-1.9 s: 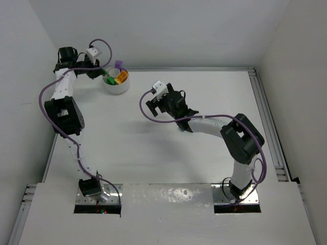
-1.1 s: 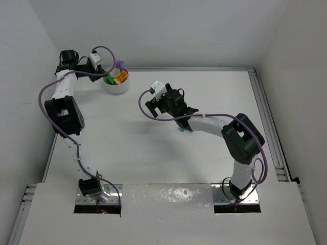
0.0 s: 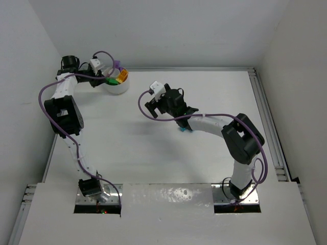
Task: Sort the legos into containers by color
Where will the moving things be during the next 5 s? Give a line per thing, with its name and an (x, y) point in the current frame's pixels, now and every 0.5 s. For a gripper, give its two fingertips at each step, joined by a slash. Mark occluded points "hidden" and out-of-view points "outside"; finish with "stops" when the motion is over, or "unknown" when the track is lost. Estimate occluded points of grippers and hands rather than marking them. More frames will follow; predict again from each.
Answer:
green lego brick: (109, 80) (109, 80) (109, 80) (112, 81) (119, 80) (121, 75) stops
robot's left gripper: (106, 79)/(107, 81) (105, 78)/(106, 80) (106, 78)/(108, 80) (108, 78)/(109, 80) (115, 79)/(116, 81) (118, 81)/(119, 83) (116, 79)/(117, 80) (111, 75)/(113, 76) (114, 69)/(116, 70) (116, 63)/(118, 64) (115, 65)/(118, 65)

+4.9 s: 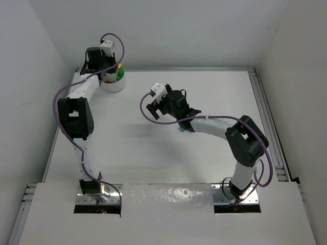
robot's left gripper: (116, 65)/(118, 65) (116, 65)/(118, 65) (117, 68)/(120, 69) (117, 70)/(120, 70) (116, 74)/(123, 74) (114, 74)/(124, 75) (112, 70)/(123, 71) (115, 58)/(125, 60) (170, 99)/(174, 107) (179, 123)/(183, 129) (181, 123)/(185, 129)
robot's right gripper: (150, 108)/(162, 95) (150, 108)/(162, 95) (150, 108)/(162, 95) (150, 108)/(162, 95) (151, 109)/(163, 95) (151, 109)/(163, 95) (151, 110)/(163, 96) (176, 91)/(193, 89) (197, 114)/(210, 112) (190, 126)/(199, 121) (188, 127)/(196, 122)

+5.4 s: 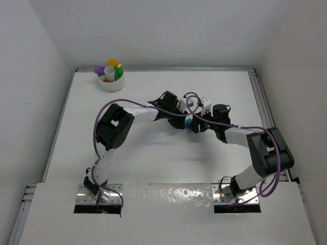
long teal lego brick: (186, 124) (188, 121) (190, 119) (172, 99) (140, 77) (109, 62) (118, 70) (126, 76) (129, 79) (132, 82) (138, 88)
rounded teal lego brick: (192, 125) (193, 123) (195, 122) (194, 113) (187, 103) (178, 98) (177, 110) (181, 111) (182, 113) (179, 112) (179, 112)
robot's left gripper: (182, 126)/(184, 128) (185, 124)/(187, 126) (185, 121)/(188, 123) (170, 108)/(172, 110) (111, 57)/(115, 59) (109, 74)/(112, 76) (115, 73)/(118, 77) (123, 79)/(126, 83) (125, 81)/(127, 85) (129, 84)/(131, 88) (136, 90)/(137, 94)
robot's right gripper: (188, 126)/(195, 122) (188, 125)/(196, 122) (192, 122)/(196, 120) (192, 115)/(197, 113) (187, 106)/(191, 104) (178, 96)/(182, 94) (173, 110)/(178, 108) (178, 112)/(183, 110) (177, 115)/(186, 111) (162, 89)/(169, 80) (144, 94)/(146, 84)

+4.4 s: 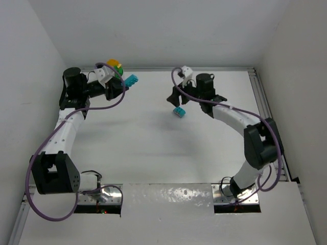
long teal lego brick: (130, 81) (137, 87) (140, 91) (142, 96) (145, 103) hidden hidden hidden (125, 78) (103, 59) (108, 63)
robot's left gripper: (127, 83)/(129, 87) (133, 89)/(135, 93) (138, 92)/(139, 97) (136, 87)/(140, 102) (145, 99)/(146, 109) (147, 101)/(147, 109) (149, 102)/(149, 106) (148, 99)/(149, 103) (109, 69)/(113, 71) (101, 58)/(104, 59) (106, 61)/(109, 63)
robot's right gripper: (167, 99)/(175, 93) (146, 92)/(149, 82) (142, 91)/(142, 86) (146, 97)/(146, 92) (148, 108)/(147, 103) (149, 106)/(148, 101) (148, 105)/(148, 101) (150, 108)/(152, 93) (158, 99)/(167, 86) (162, 99)/(172, 87) (164, 101)/(175, 90)

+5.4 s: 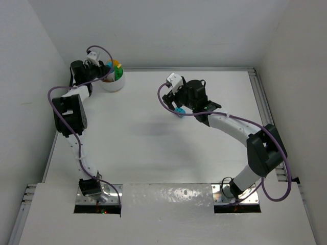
long teal lego brick: (109, 66) (110, 71) (110, 73) (110, 73) hidden hidden hidden hidden hidden hidden (110, 73)
rounded teal lego brick: (179, 112) (179, 112) (179, 112) (178, 112) (178, 114) (177, 112) (165, 108) (144, 102) (141, 101) (128, 77) (106, 60)
robot's left gripper: (108, 67)/(110, 68) (104, 63)/(111, 66) (104, 56)/(112, 60) (106, 57)/(113, 62) (118, 72)/(122, 79) (122, 76)/(125, 83) (134, 91)/(134, 104) (142, 101)/(139, 112) (141, 102)/(140, 108) (122, 73)/(126, 76) (99, 67)/(105, 67)
robot's right gripper: (164, 101)/(175, 89) (164, 101)/(175, 89) (171, 112)/(182, 102) (178, 118)/(185, 113) (177, 120)/(184, 114) (178, 113)/(181, 111) (168, 112)/(170, 108) (146, 107)/(148, 102) (144, 108)/(146, 103) (157, 105)/(169, 94) (158, 105)/(170, 95)

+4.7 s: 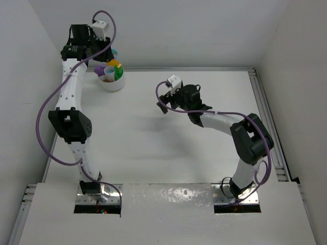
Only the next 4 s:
rounded teal lego brick: (112, 54) (102, 64) (106, 67) (109, 68) stops
robot's left gripper: (107, 56)/(113, 57) (98, 65)/(104, 66) (103, 69)/(108, 69) (106, 69)/(111, 69) (105, 69)/(111, 69) (103, 68)/(111, 68) (75, 58)/(85, 57) (48, 95)/(60, 92) (52, 97)/(63, 94)
robot's right gripper: (158, 103)/(170, 93) (158, 106)/(170, 96) (159, 108)/(171, 98) (159, 108)/(172, 97) (160, 108)/(172, 98) (160, 109)/(172, 99) (194, 86)/(211, 86) (222, 88)/(239, 94) (227, 90)/(245, 97)

